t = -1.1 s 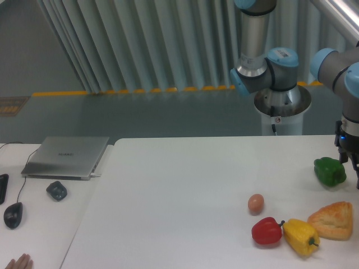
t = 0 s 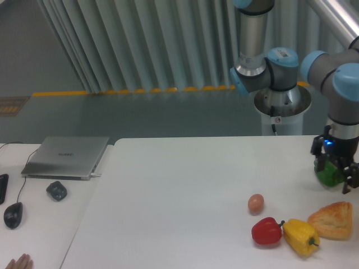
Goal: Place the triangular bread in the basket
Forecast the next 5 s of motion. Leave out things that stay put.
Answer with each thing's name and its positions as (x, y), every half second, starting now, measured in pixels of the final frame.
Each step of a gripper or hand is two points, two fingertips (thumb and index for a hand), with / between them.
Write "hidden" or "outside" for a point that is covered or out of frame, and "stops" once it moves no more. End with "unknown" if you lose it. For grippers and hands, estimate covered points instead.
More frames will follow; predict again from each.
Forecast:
triangular bread: (333, 222) (333, 222) (333, 222) (333, 222) (329, 209) (326, 198) hidden hidden hidden hidden hidden
human hand: (12, 261)/(24, 254) (12, 261)/(24, 254) (12, 261)/(24, 254) (12, 261)/(24, 254) (11, 261)/(22, 255) (11, 261)/(21, 255) (12, 263)/(27, 254) (11, 251)/(26, 242) (6, 224)/(16, 216) (4, 212)/(14, 208) (5, 212)/(15, 212)
gripper: (347, 189)/(323, 169) (324, 211)/(301, 191) (330, 218)/(309, 196) (330, 220)/(314, 204) (325, 213)/(322, 209) (318, 194)/(315, 192) outside/(357, 181) outside outside outside outside

